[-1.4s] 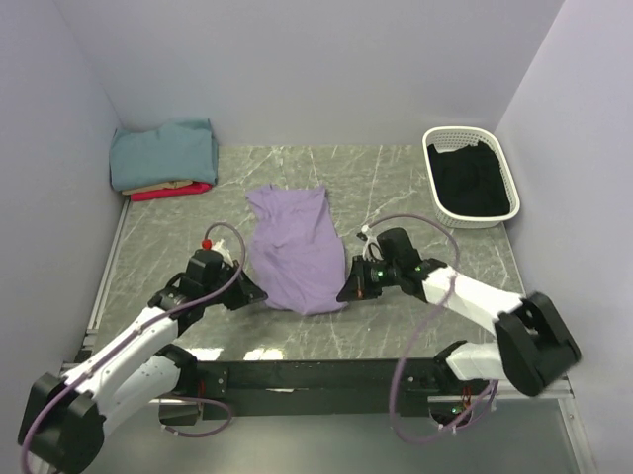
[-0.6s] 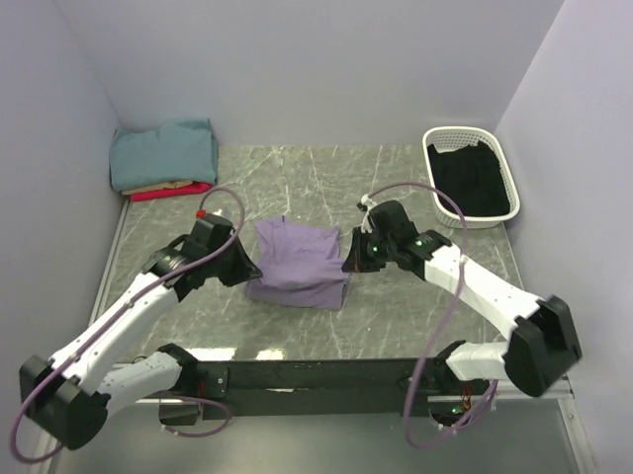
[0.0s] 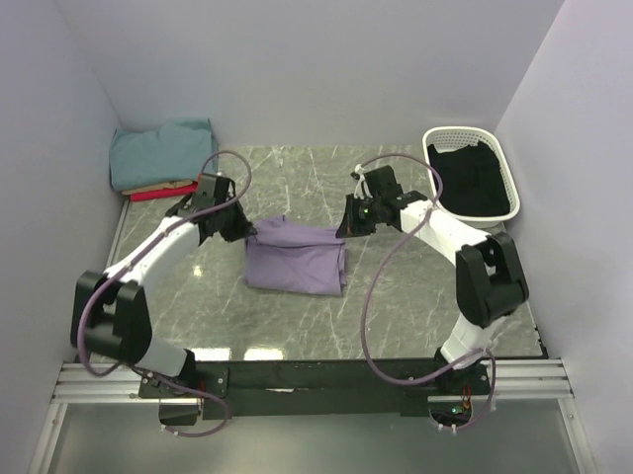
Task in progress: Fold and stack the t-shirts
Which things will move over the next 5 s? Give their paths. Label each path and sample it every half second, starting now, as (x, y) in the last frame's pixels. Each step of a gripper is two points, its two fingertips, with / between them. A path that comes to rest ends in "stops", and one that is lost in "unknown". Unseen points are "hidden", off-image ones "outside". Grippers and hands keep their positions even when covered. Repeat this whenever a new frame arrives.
purple t-shirt: (295, 257) (295, 256) (296, 256) (296, 255) (292, 250) (288, 245) stops
robot's left gripper: (254, 232)/(255, 231) (250, 232)/(271, 221) (254, 200)/(276, 189) (274, 239)/(290, 229) (277, 232)/(293, 223) (259, 227)/(276, 216) (255, 210)/(272, 200) (260, 208)/(275, 198) (260, 215)/(275, 204) (243, 194)/(261, 183) (222, 247)/(246, 232)
robot's right gripper: (338, 235)/(338, 235) (337, 222)/(341, 223) (337, 199)/(346, 200) (318, 231)/(325, 232) (322, 230)/(330, 231) (340, 220)/(348, 222) (336, 212)/(344, 214) (302, 243)/(309, 243) (312, 267)/(320, 268) (318, 251)/(327, 251) (319, 240)/(328, 240)

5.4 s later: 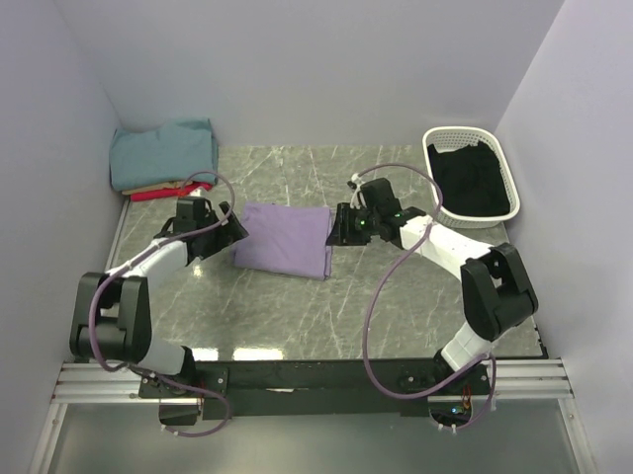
purple t-shirt: (285, 241) (284, 241) (290, 241) (303, 240) (311, 235) (317, 230) (270, 191) (181, 139) (169, 151) stops
robot's left gripper: (221, 248)/(247, 233) (232, 246)/(256, 233) (261, 252)/(282, 243) (272, 256)/(292, 246) (286, 249)/(290, 247) (293, 238)/(294, 238) (262, 147)/(263, 147) (158, 118)/(158, 118) (132, 139)/(144, 127) (146, 150)/(166, 139) (106, 88)/(147, 83)
robot's right gripper: (328, 242)/(337, 242) (337, 232)/(347, 232) (341, 233)/(350, 233) (342, 235)/(352, 236) (345, 235)/(354, 236) (347, 234)/(357, 235) (346, 236)/(356, 237) (340, 237)/(349, 239) (336, 234)/(345, 236) (336, 239)/(345, 240) (337, 242)/(346, 244)

